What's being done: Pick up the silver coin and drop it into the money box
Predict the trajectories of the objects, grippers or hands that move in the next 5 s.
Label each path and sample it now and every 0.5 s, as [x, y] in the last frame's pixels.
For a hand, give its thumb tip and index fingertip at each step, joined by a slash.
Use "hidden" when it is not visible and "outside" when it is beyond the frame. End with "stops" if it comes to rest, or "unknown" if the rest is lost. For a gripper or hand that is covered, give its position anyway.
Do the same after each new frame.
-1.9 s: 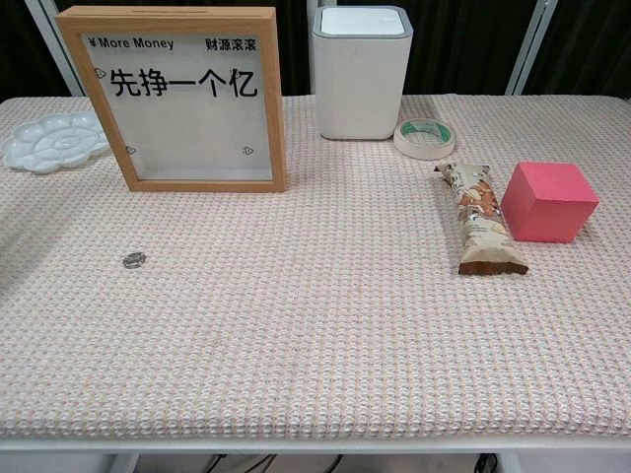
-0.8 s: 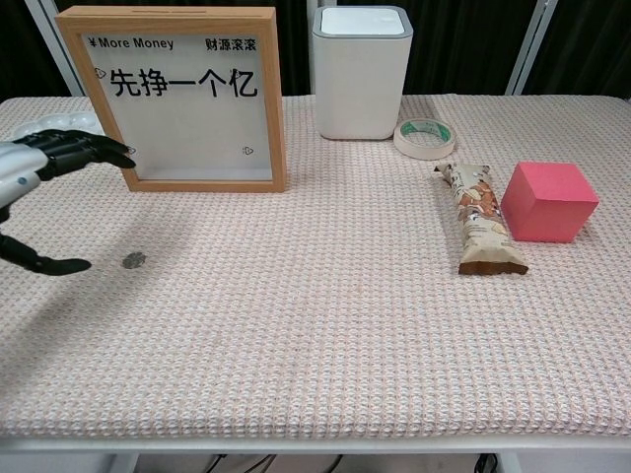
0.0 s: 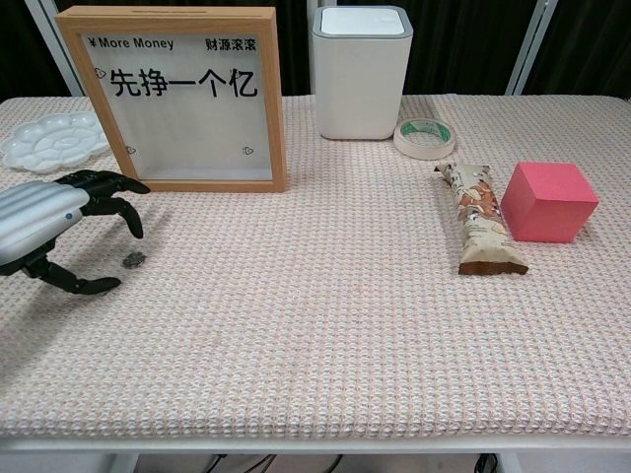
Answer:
silver coin: [134, 260] [134, 260] [134, 260] [136, 258] [136, 258] [134, 259] [132, 257] [132, 256] [133, 253] [127, 246] [36, 187]
left robot hand: [119, 282]/[139, 236] [118, 278]/[132, 249] [121, 273]/[134, 255] [123, 270]/[138, 255] [130, 266]/[141, 255] [137, 262]/[139, 251] [135, 257]/[135, 241] [136, 255]/[132, 242] [137, 254]/[132, 247] [132, 250]/[125, 244] [46, 190]/[36, 183]

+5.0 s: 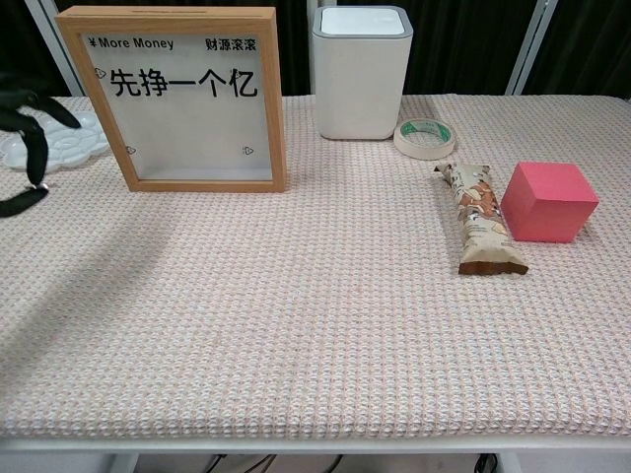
silver coin: [36, 187] hidden hidden hidden hidden [163, 0] [162, 2] [161, 9] [201, 163] [190, 170] [185, 172]
left robot hand: [46, 190]/[36, 183] outside outside outside outside outside [159, 4]/[167, 0] [163, 10]/[170, 4] [158, 5]/[175, 0] outside outside

